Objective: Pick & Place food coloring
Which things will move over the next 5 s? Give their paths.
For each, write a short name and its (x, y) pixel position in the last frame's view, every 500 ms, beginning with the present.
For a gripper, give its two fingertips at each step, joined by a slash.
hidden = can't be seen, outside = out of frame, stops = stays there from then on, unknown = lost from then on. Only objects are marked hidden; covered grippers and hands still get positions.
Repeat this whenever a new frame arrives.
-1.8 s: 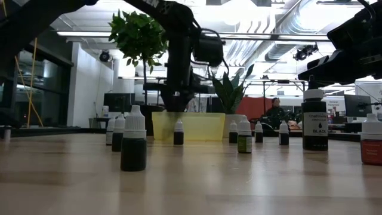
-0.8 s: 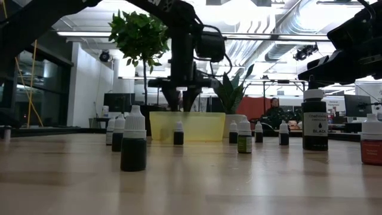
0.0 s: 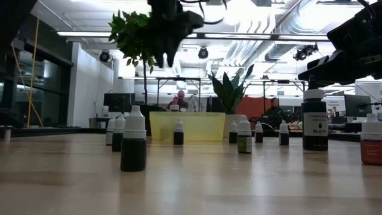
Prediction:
gray-label food coloring bottle: (112, 131) (112, 131) (112, 131) (112, 131) (112, 131) (112, 131) (112, 131) (112, 131) (124, 107) (144, 77) (173, 76)
robot's left gripper: (161, 68)/(169, 67) (115, 83)/(122, 81) (106, 103)/(113, 101) (113, 110)/(119, 109) (112, 121)/(117, 121) (113, 125)/(118, 125) (113, 124)/(117, 125) (114, 125)/(116, 125) (125, 101)/(126, 101) (145, 72)/(147, 72) (172, 74)/(174, 73)

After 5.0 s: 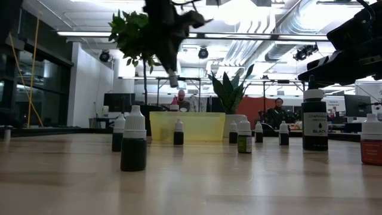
gray-label food coloring bottle: (173, 76) (191, 102) (188, 119) (187, 121) (186, 124) (185, 127) (186, 129) stops
robot's left gripper: (172, 74)/(174, 73) (188, 97)/(191, 97) (187, 115)/(190, 115) (185, 118)/(187, 119) (183, 120)/(185, 120) (183, 121)/(187, 122) (185, 126)/(188, 126) (182, 126)/(190, 127) (188, 105)/(196, 105) (183, 82)/(189, 80) (177, 96)/(181, 93)

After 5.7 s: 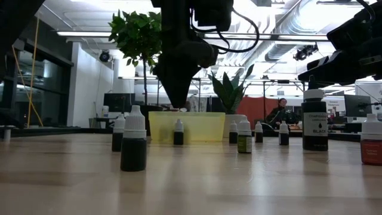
dark food coloring bottle: (178, 132) (178, 132) (178, 132) (180, 132) (181, 132) (188, 103) (196, 100) (204, 106) (196, 115) (195, 121) (197, 129)
robot's left gripper: (177, 108)/(181, 108) (175, 113)/(183, 114) (177, 122)/(186, 123) (178, 129)/(186, 130) (181, 129)/(183, 129) (185, 102)/(187, 102) (195, 82)/(197, 82) (203, 104)/(205, 104) (195, 111)/(197, 111) (194, 118)/(196, 118) (196, 127)/(198, 127)

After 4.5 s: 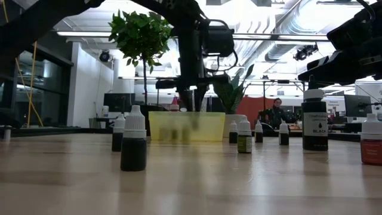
dark food coloring bottle: (195, 121) (197, 129) stops
robot's left gripper: (194, 118)/(196, 118) (196, 127)/(198, 127) (193, 127)/(201, 127) (197, 121)/(204, 121) (206, 87)/(213, 85) (185, 53)/(190, 51) (150, 50)/(154, 48) (113, 77)/(114, 74) (120, 102)/(123, 100) (124, 120)/(129, 119) (123, 128)/(128, 127)

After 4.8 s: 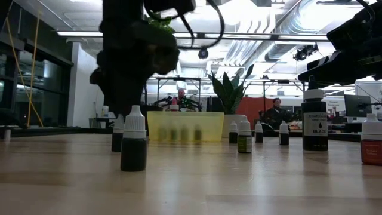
purple-label food coloring bottle: (119, 133) (113, 133) (112, 133) (111, 133) (112, 130) (116, 115) (120, 100) (131, 89) (169, 95) (195, 102) (202, 109)
robot's left gripper: (124, 127)/(129, 126) (120, 128)/(125, 128) (118, 128)/(122, 128) (116, 128)/(119, 128) (112, 128)/(114, 127) (113, 128)/(116, 127) (109, 126)/(110, 126) (141, 72)/(141, 72) (177, 86)/(178, 86) (205, 99)/(206, 99) (207, 110)/(209, 110)

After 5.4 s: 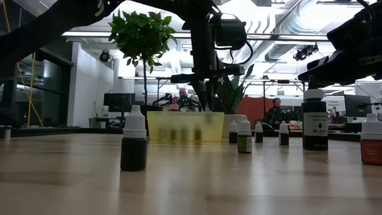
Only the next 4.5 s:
purple-label food coloring bottle: (208, 115) (207, 121) (206, 124) (207, 124) (209, 128) stops
robot's left gripper: (208, 110)/(209, 110) (208, 121)/(209, 121) (206, 121)/(207, 121) (205, 121)/(209, 121) (207, 126)/(212, 126) (206, 126)/(212, 126) (204, 125)/(214, 125) (203, 93)/(213, 92) (192, 55)/(198, 49) (167, 45)/(170, 38)

